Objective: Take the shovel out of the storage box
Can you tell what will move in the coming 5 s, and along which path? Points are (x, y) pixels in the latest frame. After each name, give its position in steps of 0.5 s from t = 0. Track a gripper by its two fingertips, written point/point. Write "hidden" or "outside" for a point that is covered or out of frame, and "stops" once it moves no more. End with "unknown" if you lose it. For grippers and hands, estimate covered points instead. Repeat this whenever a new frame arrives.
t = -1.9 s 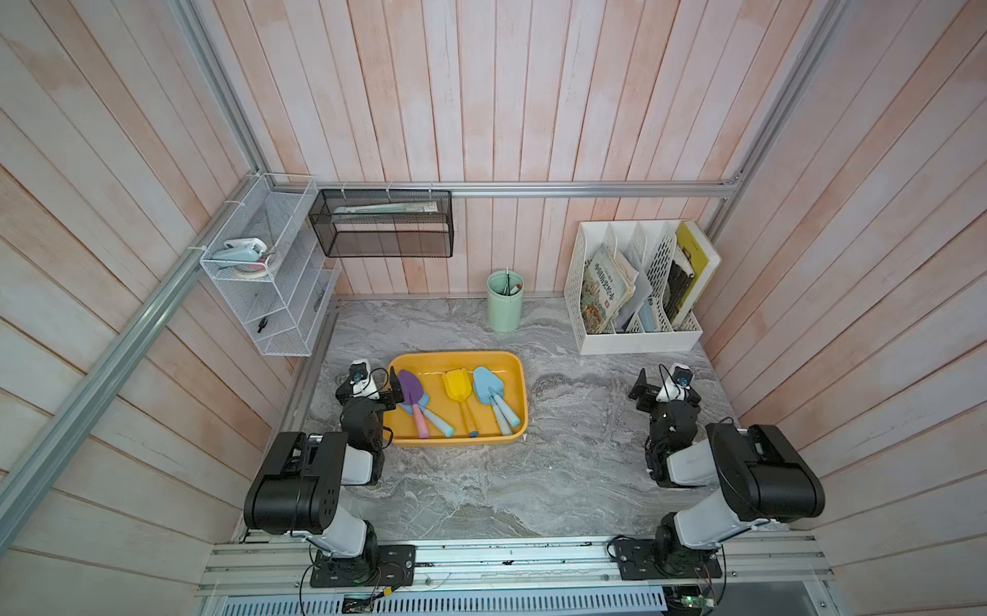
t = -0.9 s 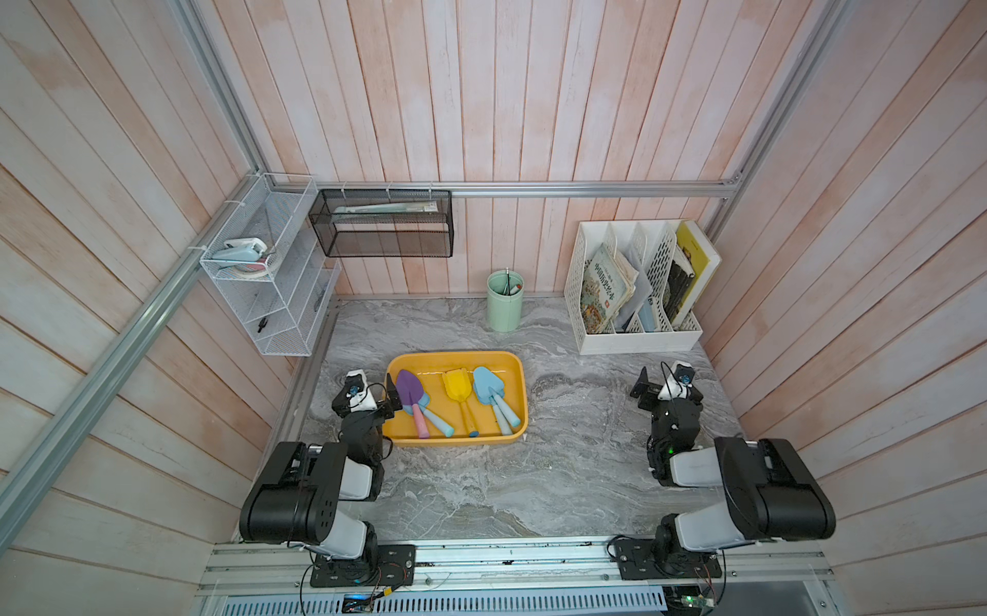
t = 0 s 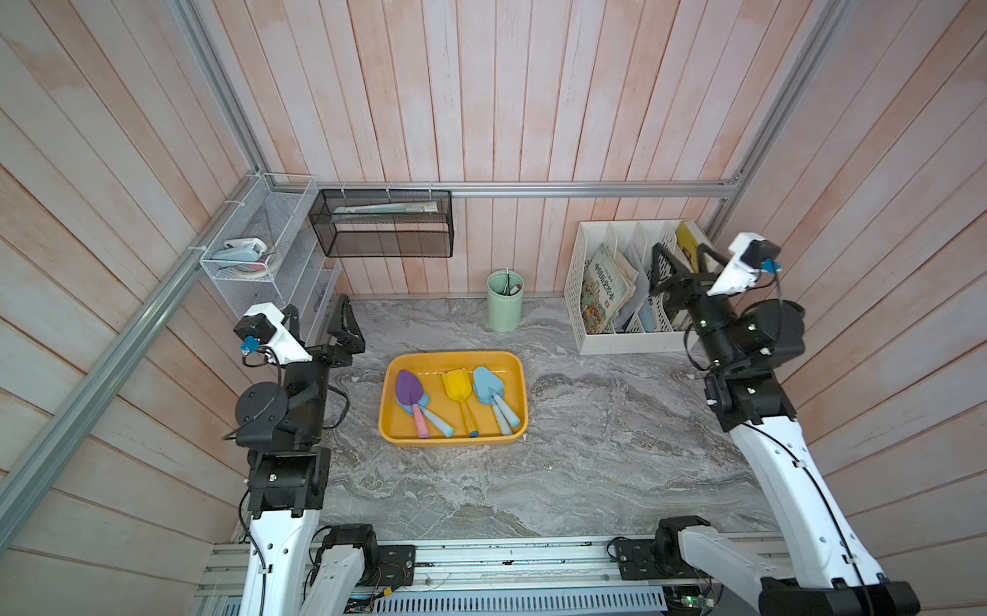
yellow shovel: (461, 399) (461, 399) (461, 399) (463, 400) (464, 400) (475, 365) (550, 380) (559, 396) stops
robot's left gripper: (295, 305)/(345, 297) (345, 344)/(381, 332) (358, 372)/(391, 356) (360, 376)/(391, 360) (357, 378)/(389, 361) (356, 379)/(388, 362) (360, 384)/(391, 367) stops
robot's right gripper: (655, 246)/(696, 246) (489, 296)/(522, 286) (465, 390)/(486, 378) (460, 411)/(480, 401) (466, 416)/(474, 411) (470, 390)/(477, 387) (564, 386)/(572, 386) (559, 414)/(567, 413) (550, 397)/(572, 396) (496, 361)/(515, 352) (490, 408)/(505, 396)

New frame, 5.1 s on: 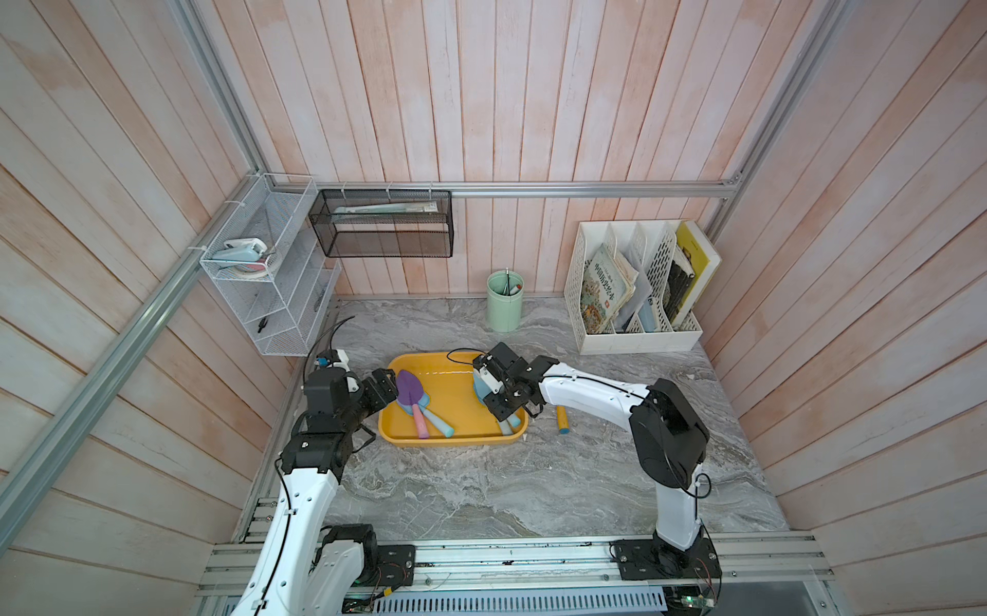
light blue pointed shovel: (495, 394) (494, 396) (488, 388) (517, 372) (528, 362) hidden hidden (526, 360) stops
teal blue square shovel: (493, 403) (491, 403) (484, 406) (481, 407) (481, 407) (481, 407) (481, 407) (482, 405) (490, 394) (563, 348) (615, 389)
robot's right gripper: (491, 410)/(504, 399) (493, 414)/(505, 404) (493, 410)/(499, 406) (553, 334)/(554, 334) (594, 386)/(597, 386) (502, 371)/(520, 365) (477, 413)/(493, 403) (481, 423)/(494, 414) (487, 404)/(493, 400) (602, 341)/(610, 341) (635, 393)/(642, 395)

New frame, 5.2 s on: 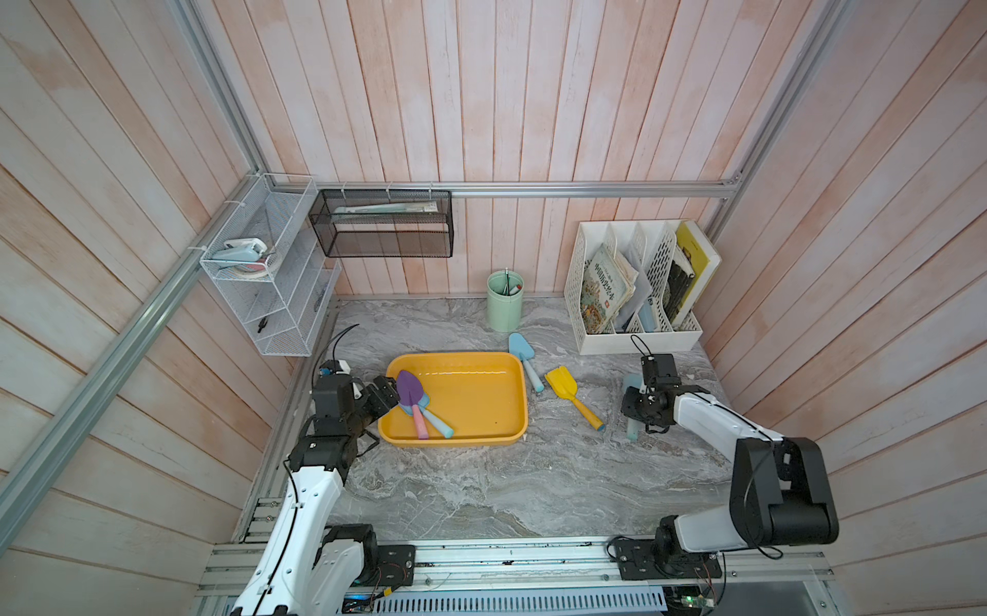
robot's left gripper: (365, 400)/(394, 381) (365, 400)/(394, 381) (360, 402)/(387, 382) (327, 415)/(350, 388) (309, 433)/(331, 401) (306, 436)/(328, 403) stops
robot's right gripper: (630, 409)/(637, 411) (623, 411)/(639, 417) (563, 334)/(584, 335) (433, 383)/(450, 372) (405, 408)/(420, 396) (409, 421)/(422, 407) (413, 421)/(422, 412) (422, 416)/(426, 412) (434, 384)/(447, 376) (405, 406)/(419, 395) (408, 423)/(421, 411)

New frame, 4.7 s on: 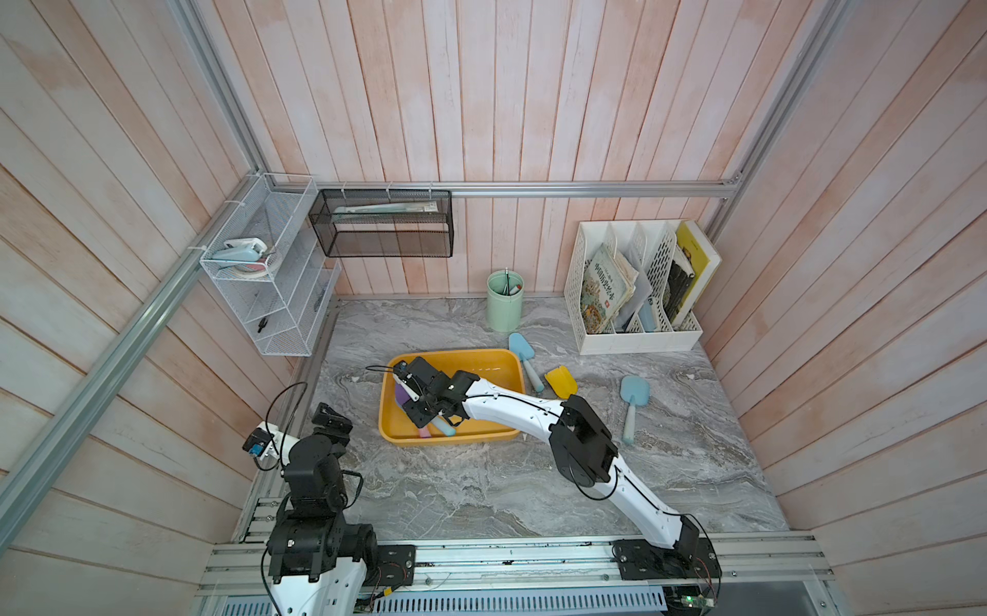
purple shovel with pink handle: (412, 400) (410, 404) (413, 401) (431, 386) (488, 351) (619, 374) (673, 403) (667, 411) stops
robot's right gripper: (407, 415)/(421, 403) (411, 423)/(423, 411) (416, 413)/(422, 408) (430, 399)/(437, 394) (487, 374)/(494, 371) (619, 372)/(628, 373) (664, 419)/(672, 425) (656, 421)/(663, 426) (655, 408)/(674, 422) (581, 314)/(605, 317) (471, 378)/(485, 360)

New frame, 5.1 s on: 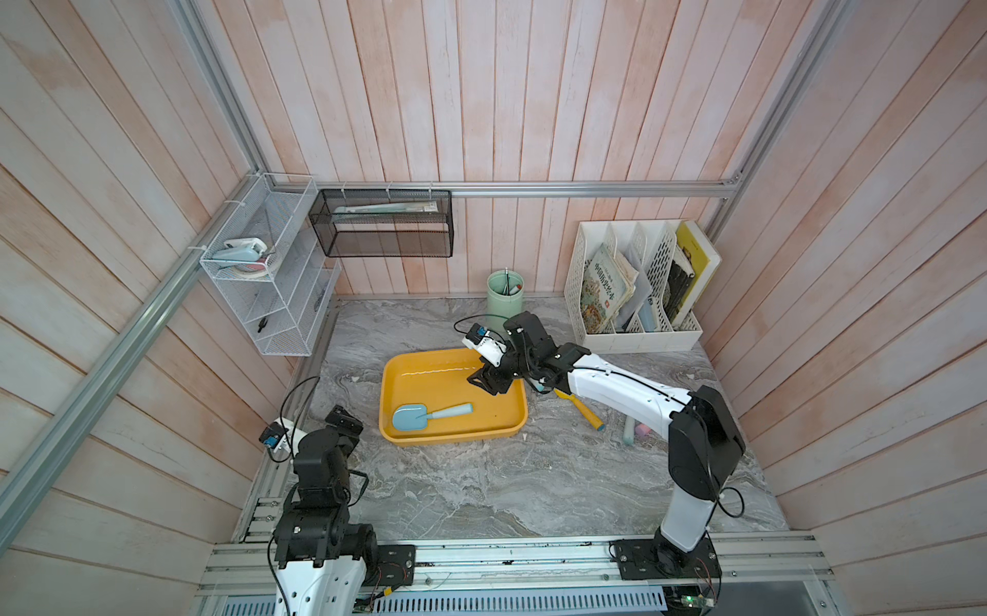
light blue square shovel: (427, 414) (427, 414) (427, 414) (427, 414) (427, 414) (430, 410) (483, 349) (622, 321) (630, 347) (599, 384) (600, 387)
robot's right gripper: (468, 381)/(480, 361) (453, 403)/(460, 384) (447, 428)/(452, 408) (450, 422)/(455, 403) (453, 425)/(457, 409) (453, 421)/(455, 413) (471, 389)/(476, 381) (616, 346)/(625, 347) (621, 373)/(630, 376) (597, 406)/(606, 407) (598, 407)/(607, 408)

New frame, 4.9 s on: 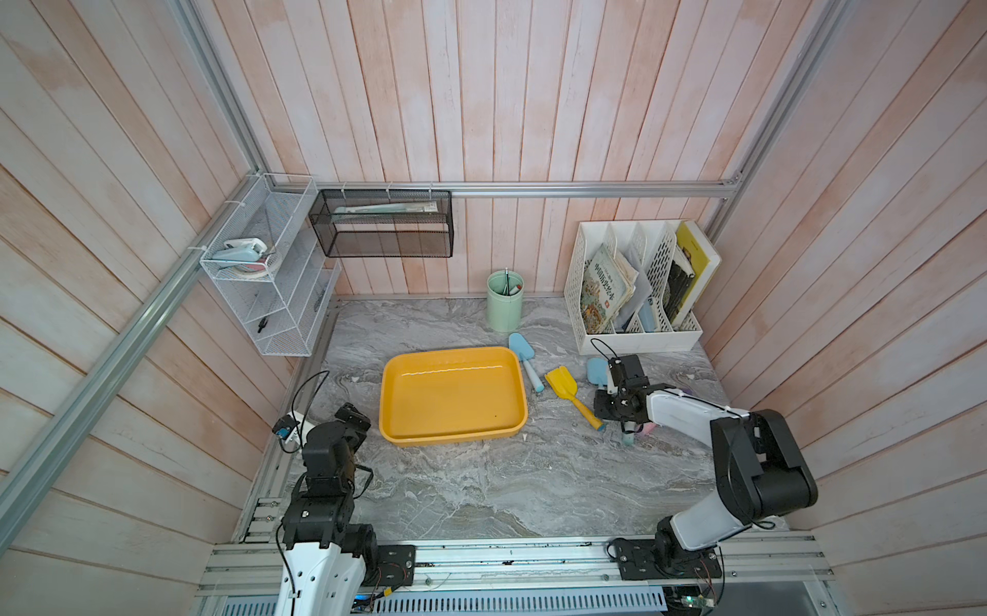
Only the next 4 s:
robot's left gripper: (328, 435)/(350, 405) (328, 435)/(350, 405) (328, 435)/(350, 405) (325, 396)/(359, 370) (343, 389)/(382, 376) (360, 381)/(399, 377) (362, 377)/(401, 375) (352, 376)/(390, 369) (352, 376)/(390, 370)
robot's right gripper: (599, 408)/(607, 409) (597, 406)/(606, 407) (598, 397)/(617, 400) (623, 344)/(664, 352) (639, 373)/(683, 382) (643, 379)/(683, 390) (643, 374)/(682, 385) stops

